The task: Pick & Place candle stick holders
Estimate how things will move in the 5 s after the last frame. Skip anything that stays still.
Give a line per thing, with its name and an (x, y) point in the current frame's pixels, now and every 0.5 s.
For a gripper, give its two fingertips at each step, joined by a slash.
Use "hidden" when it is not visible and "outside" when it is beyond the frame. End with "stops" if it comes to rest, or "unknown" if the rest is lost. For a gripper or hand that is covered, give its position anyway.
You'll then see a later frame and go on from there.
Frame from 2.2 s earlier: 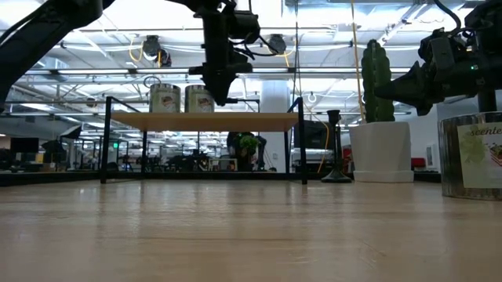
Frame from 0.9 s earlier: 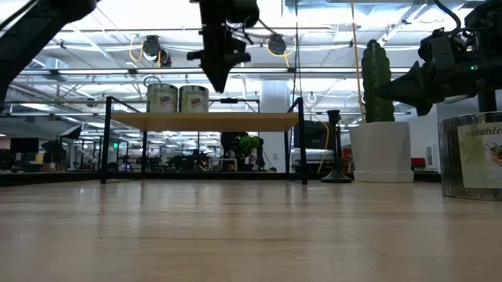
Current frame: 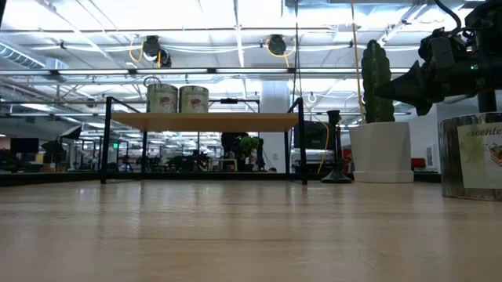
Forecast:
robot's left gripper: outside (192, 11)/(195, 7) (187, 30)/(189, 24) (152, 46)/(152, 40) (123, 75)/(123, 69) stops
robot's right gripper: (377, 99)/(377, 99) (375, 87)/(375, 87) (374, 76)/(374, 76) (375, 53)/(375, 54) (376, 47)/(376, 47) (377, 47)/(377, 47) (384, 55)/(384, 55) (387, 62)/(387, 62) (409, 57)/(409, 57) (465, 51)/(465, 53) (459, 54)/(464, 64)

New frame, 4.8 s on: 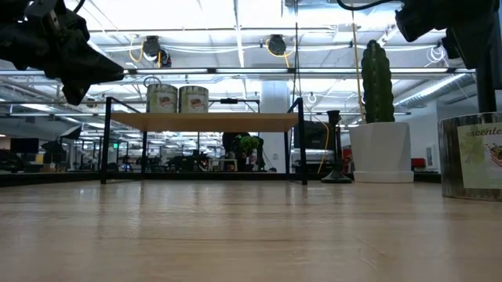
silver candle jar with label: (482, 156) (482, 156) (482, 156) (482, 156) (482, 156) (481, 156) (472, 148) (408, 110) (336, 74) (276, 66) (237, 68)
robot's left gripper: (124, 76)/(122, 70) (124, 76)/(122, 71) (124, 76)/(122, 71) (124, 76)/(123, 71) (124, 77)/(123, 72) (124, 77)/(123, 72) (124, 76)/(123, 71) (125, 78)/(125, 73) (124, 74)/(123, 68) (134, 52)/(132, 45) (157, 29)/(156, 23)
robot's right gripper: (464, 49)/(466, 57) (465, 69)/(474, 78) (469, 87)/(483, 97) (483, 95)/(499, 104) (484, 113)/(499, 121) (480, 118)/(485, 121) (478, 121)/(478, 121) (418, 96)/(418, 96) (349, 71)/(349, 71) (291, 64)/(291, 64) (259, 66)/(259, 66)

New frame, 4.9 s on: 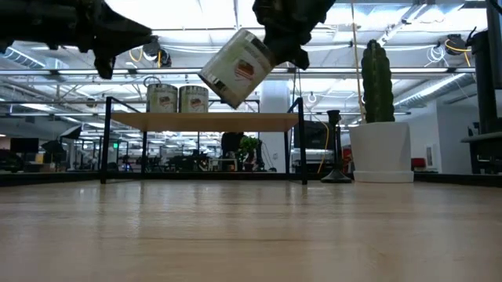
silver candle jar with label: (237, 68) (239, 70) (241, 71) (242, 71) (236, 70) (235, 87) (237, 85) (238, 84) (234, 81) (228, 80) (224, 79)
robot's left gripper: (152, 35)/(150, 29) (178, 32)/(177, 27) (204, 45)/(201, 29) (218, 54)/(218, 29) (232, 69)/(230, 40) (236, 88)/(233, 55) (236, 88)/(232, 52) (236, 87)/(234, 50) (236, 90)/(235, 49) (237, 89)/(234, 51) (242, 96)/(242, 66)
robot's right gripper: (261, 67)/(261, 67) (259, 68)/(259, 68) (259, 67)/(259, 67) (263, 70)/(263, 70) (255, 71)/(255, 71) (251, 79)/(251, 79) (252, 78)/(252, 78) (252, 78)/(252, 78) (249, 76)/(249, 76) (245, 73)/(245, 73) (242, 71)/(242, 71)

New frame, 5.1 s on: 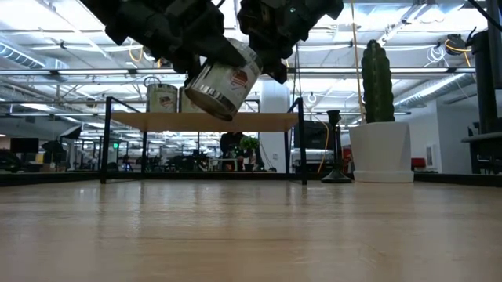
silver candle jar with label: (224, 79) (221, 78) (219, 77) (219, 76) (202, 95) (192, 84) (186, 61) (175, 63) (173, 74) (173, 84) (173, 91)
robot's left gripper: (241, 97)/(243, 66) (241, 97)/(244, 69) (243, 94)/(245, 69) (241, 95)/(243, 72) (226, 112)/(229, 92) (214, 105)/(223, 88) (198, 64)/(219, 50) (171, 60)/(198, 53) (168, 76)/(198, 72) (169, 89)/(199, 85) (165, 93)/(195, 91)
robot's right gripper: (242, 71)/(242, 71) (240, 70)/(240, 70) (238, 68)/(238, 68) (238, 67)/(238, 68) (236, 63)/(239, 71) (265, 62)/(266, 69) (325, 79)/(325, 80) (326, 75)/(326, 75) stops

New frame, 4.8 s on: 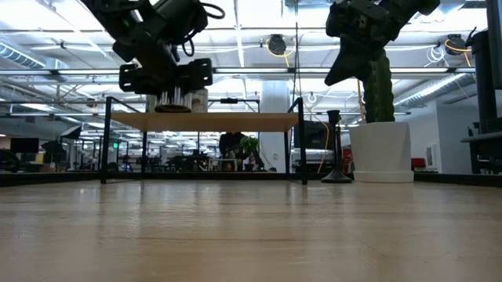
robot's left gripper: (166, 92)/(196, 89) (165, 97)/(197, 95) (165, 96)/(197, 93) (167, 93)/(198, 91) (163, 79)/(194, 79) (158, 66)/(189, 67) (162, 40)/(191, 36) (176, 24)/(199, 14) (176, 52)/(188, 48) (171, 79)/(182, 77) (169, 85)/(180, 85)

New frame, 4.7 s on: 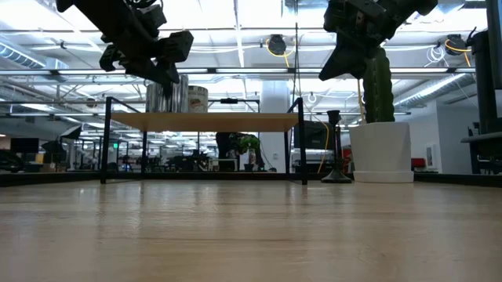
robot's left gripper: (169, 83)/(180, 82) (168, 87)/(179, 86) (168, 88)/(179, 88) (168, 76)/(178, 71) (153, 48)/(159, 42) (132, 27)/(132, 16) (120, 26)/(114, 12) (95, 32)/(84, 16) (96, 44)/(85, 30) (104, 47)/(94, 33) (107, 65)/(96, 51)
robot's right gripper: (322, 72)/(322, 72) (321, 72)/(321, 72) (322, 72)/(322, 72) (322, 72)/(322, 72) (322, 72)/(322, 72) (322, 72)/(322, 72) (315, 65)/(315, 65) (324, 41)/(324, 42) (347, 32)/(346, 32) (365, 49)/(365, 50) (369, 44)/(369, 44)

